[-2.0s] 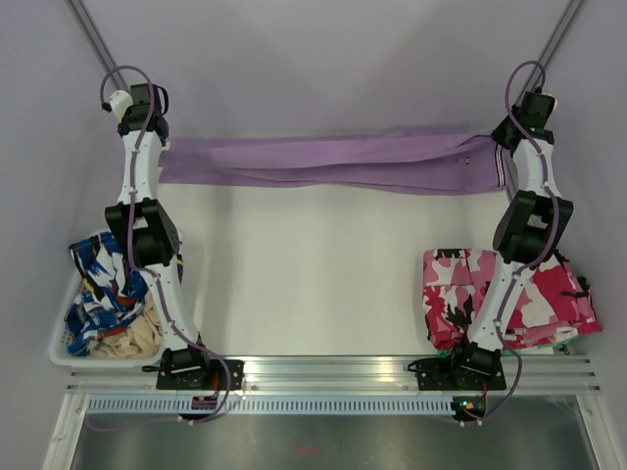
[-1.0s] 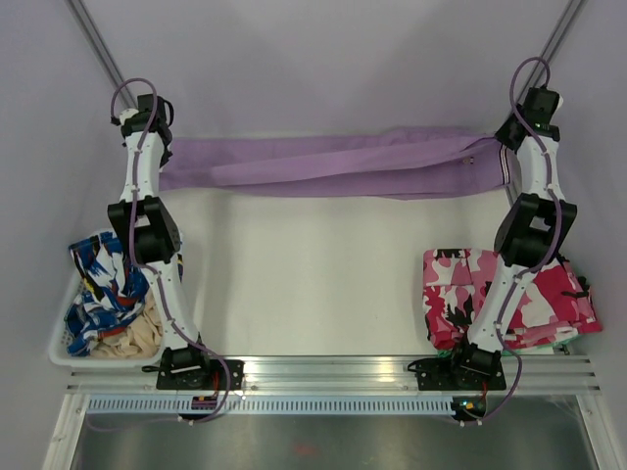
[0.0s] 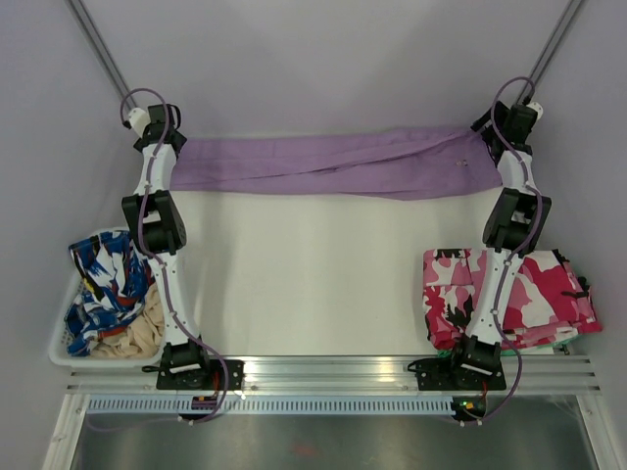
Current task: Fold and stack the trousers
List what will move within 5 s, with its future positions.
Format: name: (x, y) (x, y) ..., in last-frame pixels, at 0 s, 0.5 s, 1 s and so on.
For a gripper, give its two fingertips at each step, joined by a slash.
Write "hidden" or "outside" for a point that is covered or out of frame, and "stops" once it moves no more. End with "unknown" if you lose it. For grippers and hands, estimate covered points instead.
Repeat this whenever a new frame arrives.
robot's left gripper: (163, 161)/(174, 146) (156, 168)/(168, 148) (167, 191)/(175, 172) (164, 198)/(167, 186) (159, 189)/(161, 180) (157, 184)/(158, 176) (157, 185)/(159, 176) (154, 181)/(156, 172) (154, 183)/(156, 174) stops
robot's right gripper: (474, 124)/(493, 140) (457, 118)/(477, 133) (462, 135)/(483, 151) (453, 134)/(472, 151) (450, 135)/(469, 151) stops

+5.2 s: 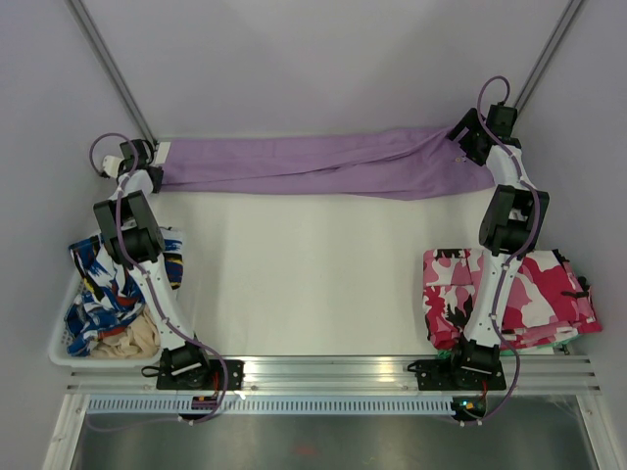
robot's left gripper: (157, 185)/(158, 180) (158, 169)/(158, 169) (158, 131)/(158, 131) (159, 141)/(159, 141) (163, 134)/(163, 134) (174, 147)/(174, 129) (230, 125)/(236, 109) (304, 148)/(304, 147) (302, 161)/(303, 160) (303, 145)/(304, 143) (298, 150)/(299, 147)
robot's right gripper: (447, 137)/(466, 154) (447, 138)/(466, 155) (447, 136)/(465, 153) (452, 122)/(466, 142) (458, 116)/(469, 136) (450, 116)/(467, 133) (375, 112)/(395, 119) (356, 156)/(356, 156) (358, 164)/(359, 164) (361, 149)/(363, 150) (361, 144)/(367, 146)

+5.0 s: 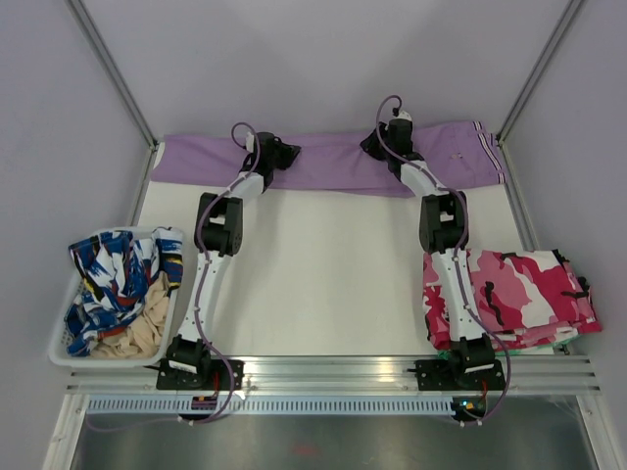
purple trousers: (339, 160) (339, 160) (339, 160) (339, 160) (339, 160) (343, 174) (347, 194) (349, 203) stops
robot's left gripper: (298, 150)/(299, 148) (275, 135)/(282, 121) (192, 148)/(202, 138) (206, 178)/(206, 177) (209, 172)/(209, 172) (207, 181)/(207, 181) (193, 211)/(193, 211) (189, 194)/(191, 192) (228, 166)/(238, 158) (262, 170)/(271, 161) (265, 174)/(275, 165)
robot's right gripper: (362, 145)/(366, 147) (399, 87)/(419, 94) (444, 145)/(447, 147) (457, 160)/(457, 160) (455, 172)/(455, 172) (460, 195)/(460, 195) (466, 223)/(466, 223) (451, 200)/(462, 204) (377, 182)/(397, 185) (390, 197)/(413, 200) (391, 182)/(413, 186)

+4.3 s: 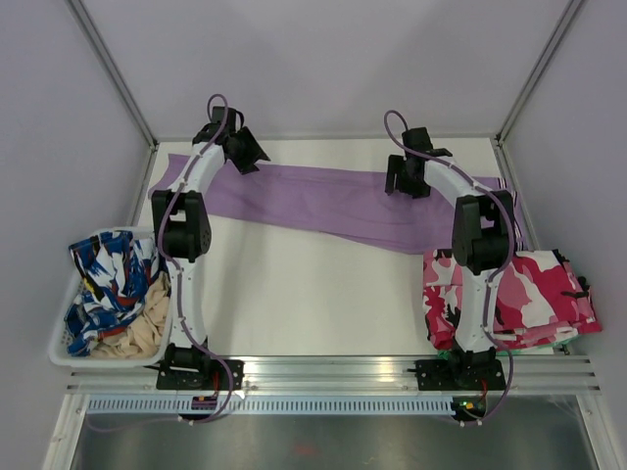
robot's left gripper: (258, 169)/(268, 160) (265, 173)/(275, 164) (267, 178)/(276, 169) (273, 168)/(273, 168) (271, 170)/(279, 164) (249, 144)/(267, 139) (246, 150)/(264, 145) (238, 150)/(257, 144) (227, 157)/(243, 147) (196, 177)/(209, 161) (162, 202)/(173, 182)
robot's right gripper: (389, 194)/(412, 197) (389, 185)/(412, 187) (389, 181)/(410, 186) (355, 174)/(374, 179) (350, 169)/(369, 169) (348, 176)/(359, 169) (346, 182)/(360, 173) (351, 180)/(354, 178) (351, 162)/(351, 162) (344, 171)/(361, 161) (337, 120)/(360, 114)

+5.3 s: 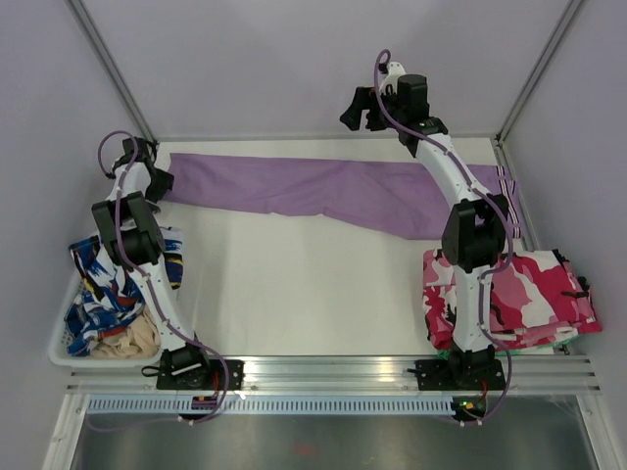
purple trousers: (349, 194) (349, 194) (348, 194) (335, 197) (327, 198) (332, 199) (345, 198) (368, 202) stops
robot's left gripper: (159, 211)/(170, 191) (165, 199)/(169, 189) (167, 184)/(167, 184) (133, 149)/(133, 149) (129, 152)/(129, 152) (149, 142)/(149, 142) (208, 122)/(208, 122) (321, 158)/(321, 158) (357, 217)/(357, 217) (354, 215)/(354, 215) (343, 205)/(343, 205)
robot's right gripper: (341, 119)/(365, 116) (348, 129)/(373, 131) (341, 156)/(365, 153) (302, 183)/(322, 176) (285, 192)/(303, 184) (248, 224)/(251, 222) (271, 200)/(273, 199) (424, 128)/(429, 131) (419, 167)/(425, 171) (355, 188)/(370, 198) (360, 178)/(375, 192)

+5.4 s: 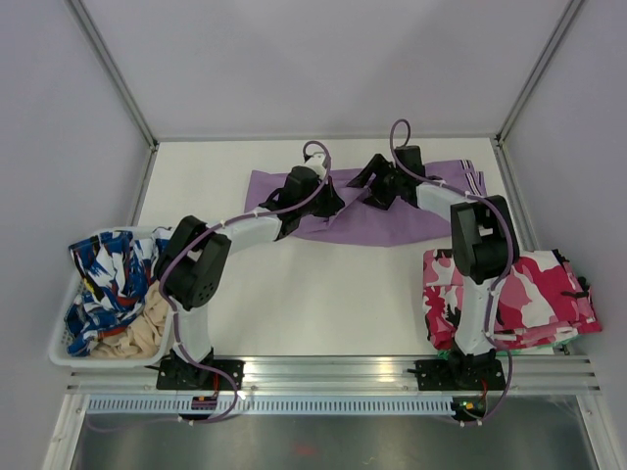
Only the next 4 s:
robot's left gripper: (344, 204)/(344, 204) (342, 211)/(342, 211) (349, 214)/(349, 214) (332, 198)/(356, 203) (256, 186)/(279, 175) (234, 195)/(257, 181) (228, 203)/(252, 192) (237, 196)/(259, 187) (241, 201)/(260, 192)
robot's right gripper: (349, 185)/(364, 200) (343, 169)/(352, 176) (344, 168)/(344, 168) (371, 146)/(380, 152) (359, 192)/(375, 200) (352, 184)/(365, 193) (354, 186)/(354, 186) (351, 182)/(355, 183) (355, 176)/(371, 180)

